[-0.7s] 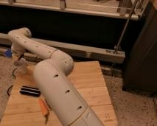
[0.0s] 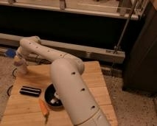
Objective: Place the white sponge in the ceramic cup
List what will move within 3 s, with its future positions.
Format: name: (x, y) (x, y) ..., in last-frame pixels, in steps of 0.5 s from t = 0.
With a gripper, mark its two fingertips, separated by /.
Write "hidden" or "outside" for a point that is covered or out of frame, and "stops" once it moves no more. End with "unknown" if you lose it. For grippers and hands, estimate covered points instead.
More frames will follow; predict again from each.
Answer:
robot's right gripper: (16, 61)/(15, 61) (16, 64)/(16, 64) (16, 63)/(15, 64) (15, 64)/(13, 65) (17, 60)/(11, 68) (26, 56)/(17, 67) (26, 57)/(17, 67)

